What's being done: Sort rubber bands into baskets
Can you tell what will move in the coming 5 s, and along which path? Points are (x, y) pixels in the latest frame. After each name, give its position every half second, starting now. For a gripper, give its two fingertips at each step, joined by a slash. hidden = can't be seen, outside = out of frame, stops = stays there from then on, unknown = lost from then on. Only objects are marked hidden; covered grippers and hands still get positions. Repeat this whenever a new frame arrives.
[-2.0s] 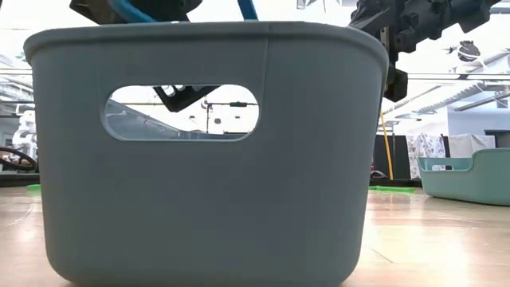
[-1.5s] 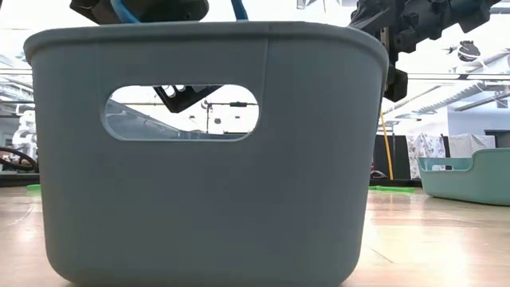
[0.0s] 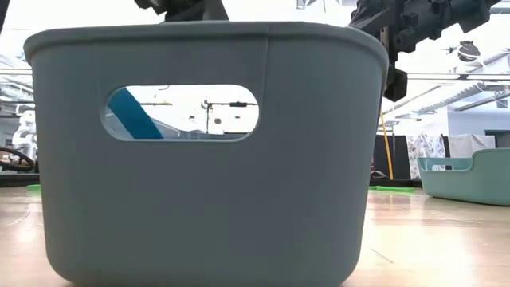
left gripper: (203, 52)/(237, 49) (223, 68)/(261, 65) (257, 155)/(283, 148) (266, 174)/(286, 168) (270, 163)/(281, 160) (244, 77)/(252, 75) (214, 49)/(222, 46) (217, 36)/(226, 31) (222, 23)/(233, 16) (253, 23)/(261, 17) (280, 22)/(286, 16)
right gripper: (320, 52)/(331, 60) (328, 38)/(339, 46) (339, 30)/(347, 27) (342, 39)/(351, 38) (337, 65)/(350, 69) (316, 141)/(336, 144) (291, 179)/(307, 181) (287, 139)/(297, 141) (283, 80)/(288, 82) (288, 43)/(292, 46) (292, 11)/(296, 16)

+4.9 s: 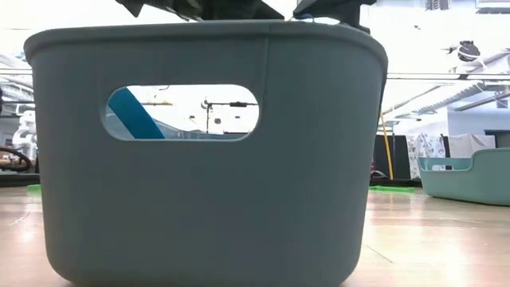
blue rubber band: (304, 26) (304, 21) (303, 18) (302, 15) (301, 12) (261, 15) (222, 17) (199, 34) (232, 103) (221, 132) (231, 134)
left gripper: (279, 23)/(284, 18) (283, 19)/(288, 13) (282, 19)/(287, 15) (281, 21)/(285, 18) (279, 23)/(283, 21) (266, 23)/(271, 21) (253, 24)/(258, 21) (240, 34)/(247, 31) (237, 87)/(246, 84) (254, 121)/(270, 116) (252, 63)/(287, 61)
right gripper: (292, 13)/(296, 18) (291, 8)/(295, 13) (290, 5)/(294, 10) (288, 3)/(292, 7) (285, 0)/(290, 3) (303, 5)/(309, 8) (320, 11)/(328, 13) (334, 15)/(343, 17) outside outside outside

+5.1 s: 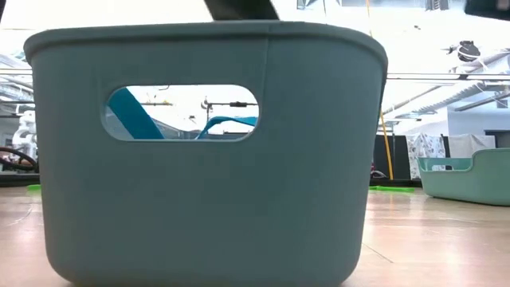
blue rubber band: hidden hidden hidden hidden (497, 24) hidden hidden hidden hidden (210, 68) (207, 76)
left gripper: (251, 52)/(291, 49) (226, 2)/(279, 1) (226, 4)/(281, 5) outside outside outside outside outside outside (233, 16)/(241, 12) (220, 27)/(231, 23)

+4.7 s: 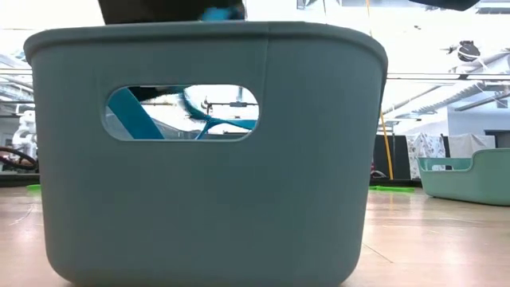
blue rubber band: (233, 135) (232, 136) (231, 137) (225, 142) hidden hidden hidden hidden hidden hidden hidden
blue rubber band: (210, 68) (205, 82) (199, 95) (195, 104) hidden hidden hidden hidden hidden hidden hidden
left gripper: (233, 16)/(241, 12) (212, 34)/(224, 31) (192, 53)/(206, 49) (187, 60)/(221, 56) (176, 49)/(216, 47) (151, 56)/(181, 55) (150, 90)/(176, 89) (161, 135)/(184, 133) (171, 179)/(191, 177) (179, 182)/(185, 180) (190, 112)/(195, 109)
right gripper: outside outside outside outside outside (275, 26)/(311, 36) (277, 35)/(309, 45) (280, 52)/(306, 60) (283, 68)/(303, 76) (287, 80)/(307, 86) (283, 28)/(299, 36)

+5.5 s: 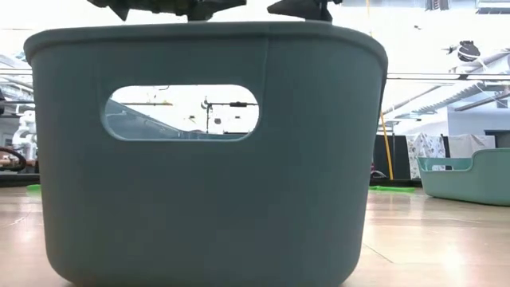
green rubber band: hidden hidden hidden hidden (375, 139) (412, 144) (450, 148) (481, 152) hidden hidden hidden
left gripper: (241, 6)/(247, 2) (219, 67)/(225, 63) (197, 128)/(203, 124) (183, 151)/(190, 149) (186, 150)/(193, 147) (180, 130)/(187, 128) (175, 111)/(181, 108) (170, 95)/(176, 92) (167, 97)/(173, 94) (167, 99)/(172, 94) (170, 104)/(176, 92)
right gripper: (267, 9)/(273, 12) (315, 78)/(322, 81) (363, 147)/(371, 150) (360, 183)/(367, 185) (371, 132)/(377, 132) (406, 140)/(412, 140) (441, 149)/(448, 148) (463, 151)/(472, 148) (430, 129)/(455, 117) (361, 113)/(384, 108) (339, 142)/(357, 145)

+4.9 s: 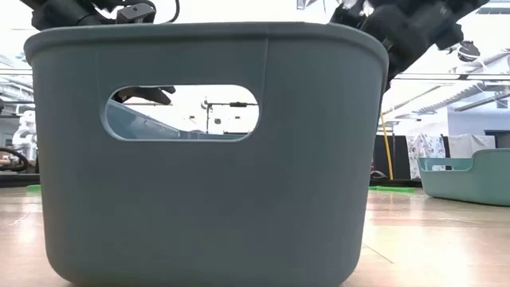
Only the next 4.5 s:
green rubber band: hidden hidden hidden hidden (428, 121) (462, 147) hidden hidden hidden hidden
left gripper: (170, 104)/(176, 92) (170, 103)/(176, 91) (170, 103)/(176, 91) (151, 115)/(161, 104) (101, 140)/(121, 133) (69, 156)/(94, 152) (57, 176)/(85, 173) (57, 187)/(77, 185) (62, 188)/(71, 187) (64, 188)/(69, 187)
right gripper: (339, 136)/(359, 140) (339, 165)/(351, 168) (343, 166)/(351, 167) (360, 126)/(366, 127) (411, 113)/(416, 113) (460, 142)/(466, 141) (465, 148)/(471, 148) (468, 149)/(474, 149) stops

